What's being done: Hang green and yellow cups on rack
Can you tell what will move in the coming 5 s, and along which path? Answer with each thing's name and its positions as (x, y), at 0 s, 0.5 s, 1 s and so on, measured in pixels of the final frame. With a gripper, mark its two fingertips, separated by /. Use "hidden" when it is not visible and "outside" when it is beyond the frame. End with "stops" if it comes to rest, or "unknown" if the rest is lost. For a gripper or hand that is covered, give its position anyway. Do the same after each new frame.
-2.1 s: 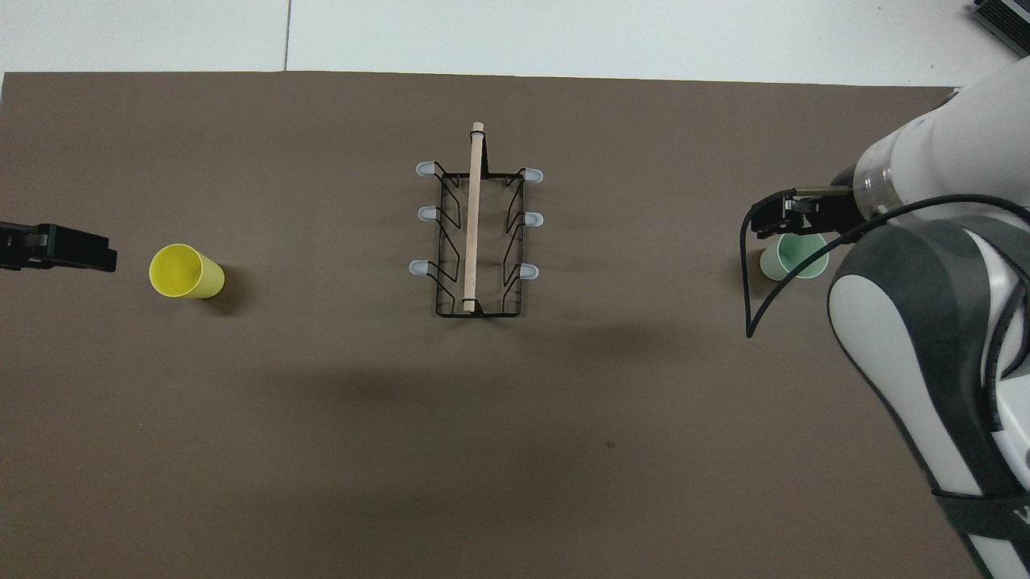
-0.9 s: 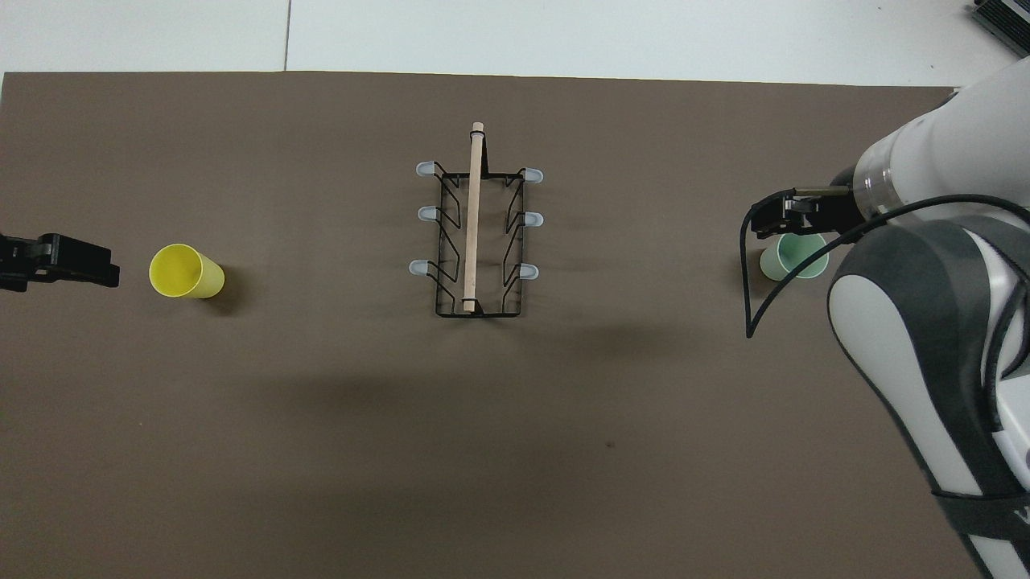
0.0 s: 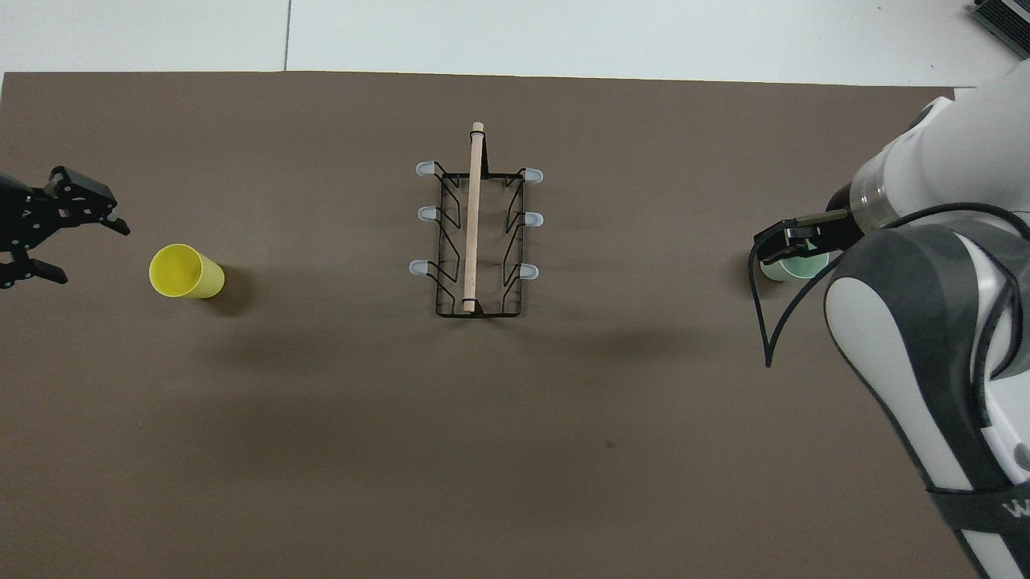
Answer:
yellow cup: (187, 272) (187, 272) (187, 272) (187, 272) (187, 272) (187, 271) (174, 264) (156, 255) (170, 250) (291, 248) (331, 228)
pale green cup: (793, 254) (793, 254) hidden hidden hidden (793, 254) (793, 254) (794, 254) (797, 254) (808, 260) (815, 276)
robot's left gripper: (119, 229)/(62, 273) (136, 215)/(105, 272) (130, 206)/(120, 262) (157, 240)/(157, 291) (181, 258)/(190, 309) (197, 251)/(217, 298) (199, 249)/(215, 284) (154, 222)/(173, 265) (212, 210)/(213, 259) (310, 213)/(289, 254) (339, 202)/(304, 232)
robot's right gripper: (846, 247)/(769, 255) (861, 255)/(791, 291) (860, 252)/(817, 312) (830, 237)/(805, 299) (778, 222)/(772, 282) (753, 221)/(754, 278) (755, 229)/(759, 284) (771, 233)/(775, 287) (780, 234)/(787, 288) (794, 237)/(796, 291) (800, 254)/(801, 290)

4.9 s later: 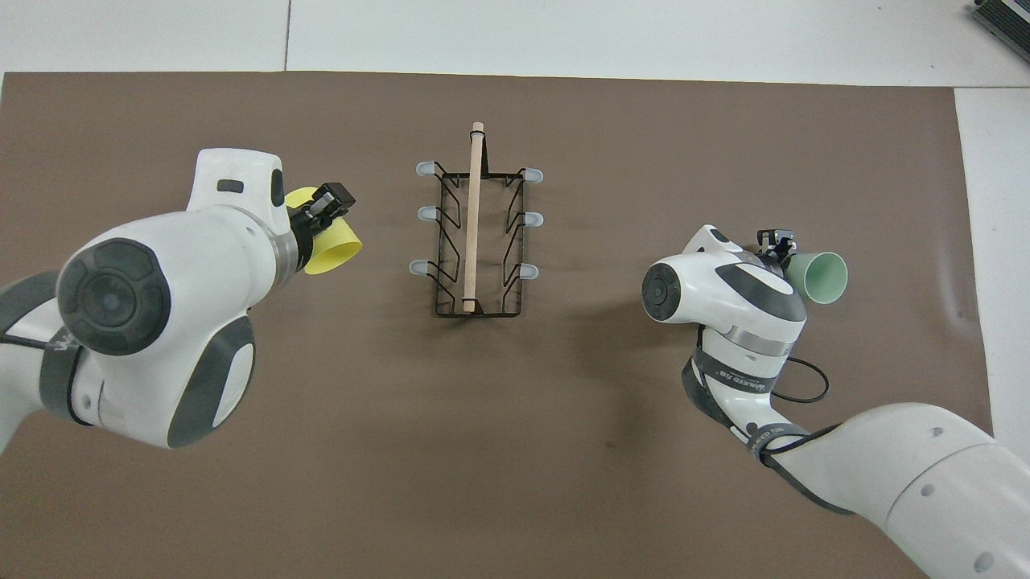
yellow cup: (324, 232) (357, 215) (382, 213) (393, 228) (410, 252) hidden (425, 270) stops
pale green cup: (814, 277) (817, 273) (813, 262) hidden hidden (665, 219) (633, 184) (564, 180) (525, 202) (516, 220) (559, 212)
robot's left gripper: (330, 206)/(298, 239) (367, 193)/(328, 216) (399, 193)/(361, 217) (411, 205)/(372, 227) (429, 230)/(385, 256) (427, 223)/(371, 256) (357, 185)/(293, 214) (247, 168)/(174, 190) (154, 204)/(74, 214) (36, 231)/outside (52, 259)/outside
robot's right gripper: (800, 251)/(800, 290) (803, 249)/(803, 285) (790, 227)/(781, 264) (757, 218)/(738, 254) (729, 193)/(702, 227) (677, 186)/(644, 217) (628, 139)/(589, 165) (564, 133)/(524, 153) (536, 152)/(494, 175) (505, 179)/(465, 204) (570, 165)/(538, 192)

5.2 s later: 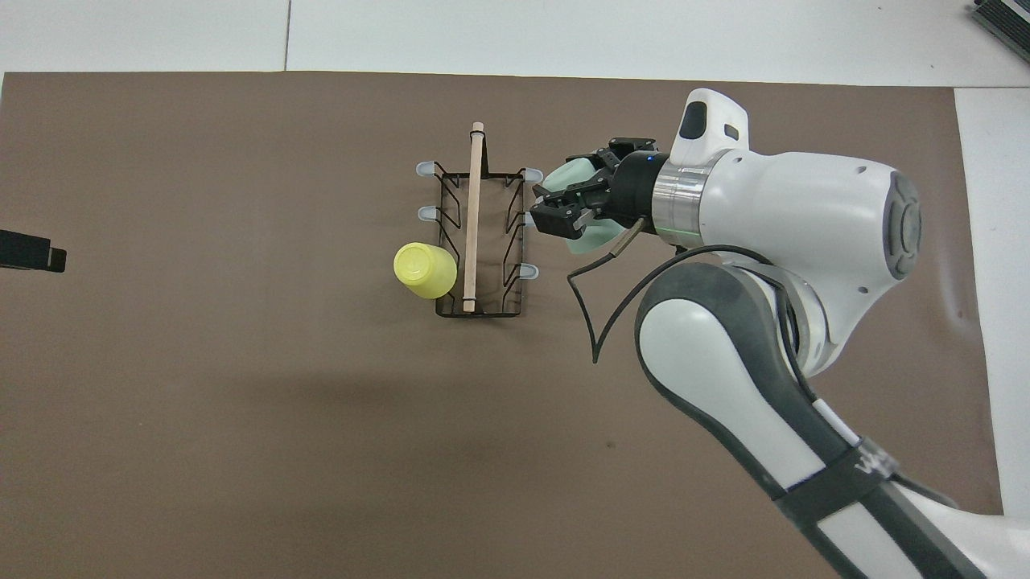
pale green cup: (581, 204) (676, 194) (722, 179) (738, 176) (722, 185) (578, 207) (556, 223) (522, 245) (516, 256) (515, 273) (517, 274)
robot's left gripper: (64, 266)/outside (81, 275)/outside (79, 275)/outside (91, 275)/(5, 271) (114, 276)/(28, 268) (98, 277)/(12, 272) stops
robot's right gripper: (589, 166)/(559, 195) (664, 155)/(644, 190) (695, 130)/(683, 168) (713, 128)/(706, 164) (658, 127)/(641, 165) (562, 162)/(535, 199) (530, 186)/(502, 220) (508, 203)/(480, 235) (505, 226)/(479, 256) (505, 237)/(479, 266) (511, 235)/(480, 271)

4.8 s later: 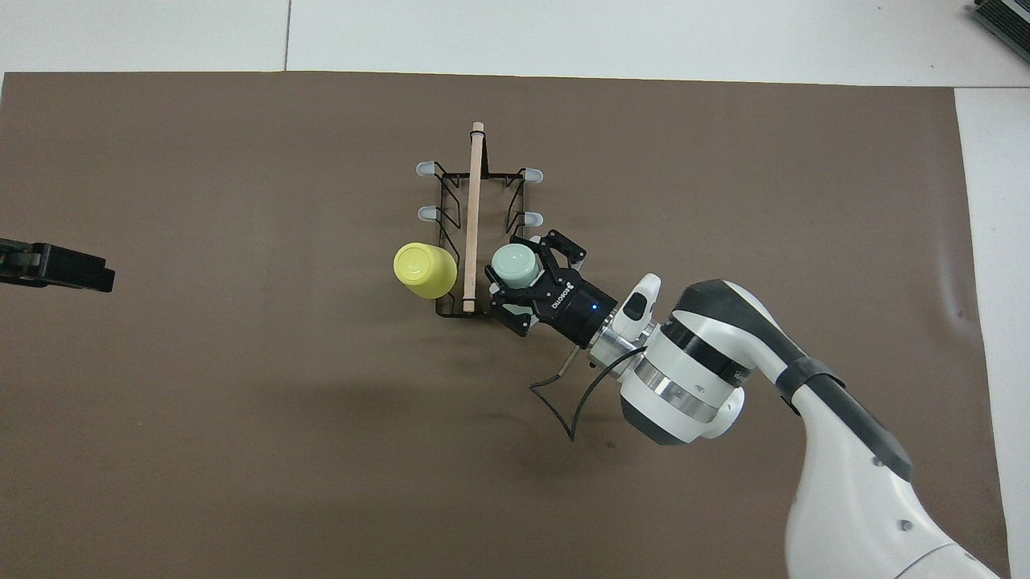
robot's right gripper: (505, 238)/(480, 266) (523, 231)/(482, 275) (526, 216)/(477, 261) (569, 162)/(526, 220) (635, 128)/(607, 197) (696, 152)/(683, 222) (741, 181)/(727, 247) (813, 215)/(780, 269) (828, 250)/(768, 282) (855, 273)/(783, 284) (910, 265)/(829, 272)

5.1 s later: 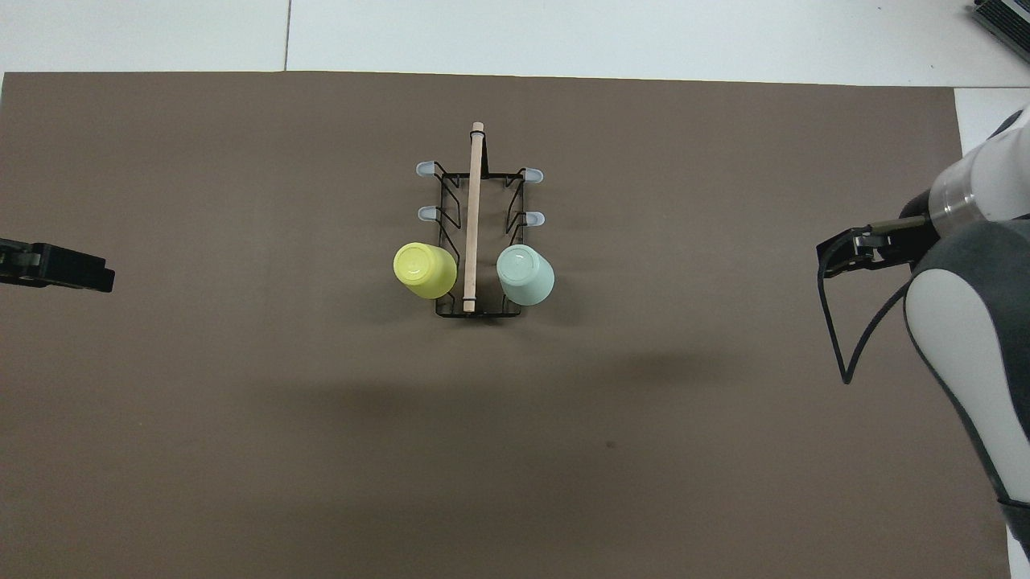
robot's right gripper: (913, 264)/(830, 268) (874, 267)/(789, 256) (878, 264)/(794, 251) (851, 269)/(768, 255) stops

